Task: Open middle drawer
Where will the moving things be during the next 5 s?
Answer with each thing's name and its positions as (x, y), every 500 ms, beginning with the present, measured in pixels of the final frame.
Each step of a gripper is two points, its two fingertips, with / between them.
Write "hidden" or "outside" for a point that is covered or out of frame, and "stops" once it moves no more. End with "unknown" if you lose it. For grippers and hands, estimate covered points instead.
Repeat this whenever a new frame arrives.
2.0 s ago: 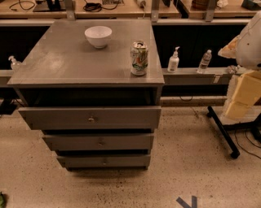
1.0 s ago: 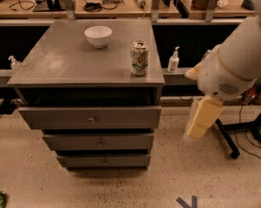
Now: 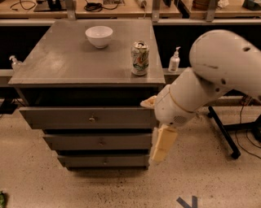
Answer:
robot gripper: (141, 104)/(154, 162) (120, 121)/(129, 184) (108, 126)/(115, 188) (117, 134)/(123, 189) (126, 141)/(130, 191) (132, 144)/(133, 189) (130, 138)/(130, 180) (128, 134)/(129, 174) (126, 132)/(127, 169) (125, 130)/(125, 165) (125, 131)/(124, 160)

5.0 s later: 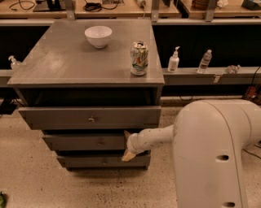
robot gripper: (125, 131)/(124, 160) (125, 131)/(123, 160) (124, 132)/(123, 154) stops

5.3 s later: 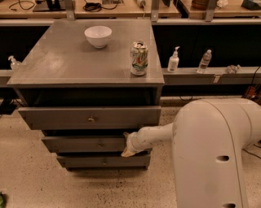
robot gripper: (124, 133)/(123, 156) (124, 133)/(123, 160) (124, 133)/(124, 171) (124, 133)/(123, 172) (123, 132)/(122, 171) (122, 132)/(121, 163) (122, 132)/(121, 160) (121, 137)/(121, 159) (121, 139)/(121, 160) (121, 139)/(121, 164) (120, 138)/(120, 166)

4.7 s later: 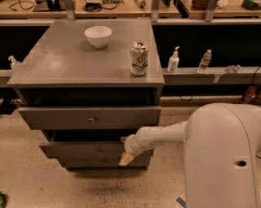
robot gripper: (121, 139)/(121, 165) (122, 137)/(121, 168) (126, 132)/(124, 175) (123, 136)/(123, 172) (122, 138)/(121, 170) (121, 138)/(120, 171) (121, 139)/(121, 170) (121, 139)/(121, 171) (121, 140)/(121, 171) (121, 140)/(121, 173) (122, 139)/(123, 176)

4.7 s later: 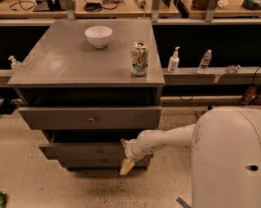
robot gripper: (121, 140)/(122, 174) (122, 139)/(123, 177) (121, 137)/(124, 175) (121, 136)/(124, 172) (120, 138)/(123, 168) (120, 140)/(122, 166) (119, 142)/(122, 168) (118, 147)/(121, 173) (119, 151)/(124, 179) (122, 154)/(128, 185) (123, 152)/(129, 182)

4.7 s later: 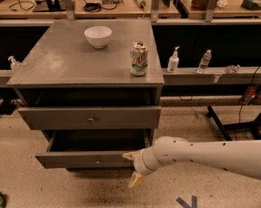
robot gripper: (123, 156)/(129, 187) (124, 151)/(129, 180) (125, 146)/(130, 173) (125, 144)/(129, 170) (123, 148)/(128, 173) (122, 152)/(127, 182) (120, 158)/(126, 186) (122, 165)/(128, 191) (127, 160)/(132, 188) (128, 152)/(133, 181) (128, 148)/(133, 176)

